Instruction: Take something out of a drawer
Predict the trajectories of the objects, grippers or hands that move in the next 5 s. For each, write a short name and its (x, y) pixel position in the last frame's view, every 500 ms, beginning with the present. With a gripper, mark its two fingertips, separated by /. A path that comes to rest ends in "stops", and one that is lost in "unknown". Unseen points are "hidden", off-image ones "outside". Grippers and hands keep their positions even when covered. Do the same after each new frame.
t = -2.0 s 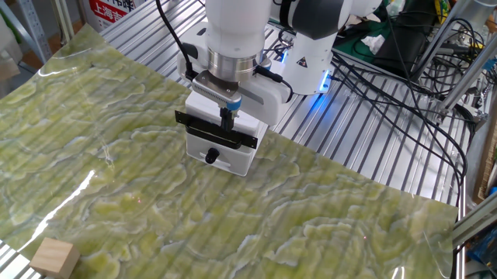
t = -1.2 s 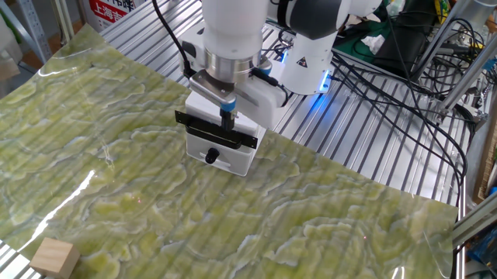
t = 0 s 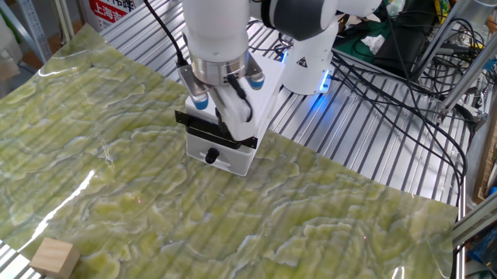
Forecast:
gripper: (224, 130)/(224, 130) (220, 131)/(220, 131) (215, 133)/(215, 133) (212, 134)/(212, 134) (212, 134)/(212, 134) (212, 134)/(212, 134) (214, 135)/(214, 135) (212, 136)/(212, 136) (201, 140)/(201, 140) stops

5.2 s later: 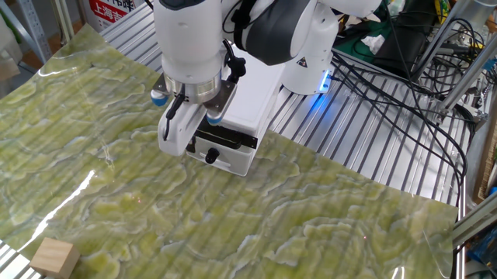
gripper: (199, 140)/(199, 140) (199, 140)/(199, 140) (203, 129)/(187, 160) (202, 132)/(187, 164) (202, 134)/(190, 168) (204, 135)/(193, 168) (209, 135)/(195, 168) (211, 134)/(198, 167) (213, 134)/(201, 166) stops

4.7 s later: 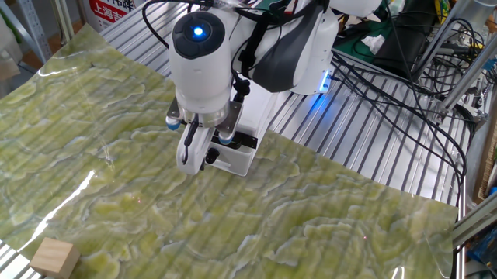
white drawer with black handle: (230, 109) (230, 109) (230, 109) (230, 109) (230, 109) (230, 109) (230, 109) (230, 109) (229, 112) (227, 115) (225, 119)
gripper: (214, 135)/(202, 167) (214, 136)/(202, 168) (214, 137)/(202, 169) (214, 139)/(203, 170) (214, 140)/(202, 171) (214, 140)/(202, 171) (213, 141)/(201, 172) (213, 142)/(201, 173) (212, 144)/(200, 175) (209, 149)/(196, 180) (206, 154)/(193, 186)

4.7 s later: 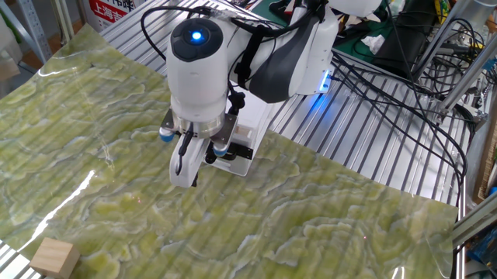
white drawer with black handle: (226, 117) (224, 120) (222, 124) (220, 128) (218, 133) (215, 136) stops
small wooden block: hidden hidden (224, 132) (222, 135) (220, 139) stops
gripper: (207, 153)/(194, 185) (205, 157)/(191, 189) (203, 160)/(190, 193) (201, 164)/(187, 198) (199, 170)/(184, 204) (196, 172)/(181, 206) (200, 168)/(185, 203) (201, 159)/(188, 196) (199, 151)/(195, 188) (198, 145)/(202, 182) (195, 139)/(208, 173)

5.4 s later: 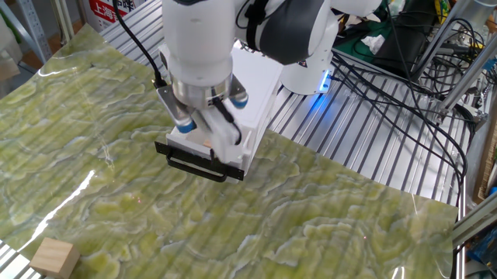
gripper: (195, 133)/(214, 165) (194, 126)/(222, 152) (195, 121)/(227, 143) (198, 116)/(234, 133) (198, 120)/(233, 136) (198, 124)/(231, 140) (199, 128)/(232, 144) (197, 133)/(230, 149) (198, 138)/(230, 154) stops

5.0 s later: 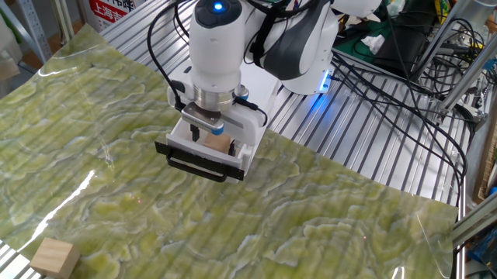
small wooden block: (217, 142) (217, 142) (216, 142) (216, 141) (216, 141) (216, 140) (215, 138) (216, 135) (213, 133) (209, 130) (207, 128)
gripper: (199, 142)/(230, 157) (199, 143)/(230, 158) (199, 143)/(230, 158) (199, 143)/(230, 158) (206, 146)/(224, 154) (207, 142)/(225, 151) (208, 136)/(225, 146) (207, 133)/(225, 144) (203, 128)/(220, 140) (200, 124)/(216, 138) (197, 123)/(212, 138)

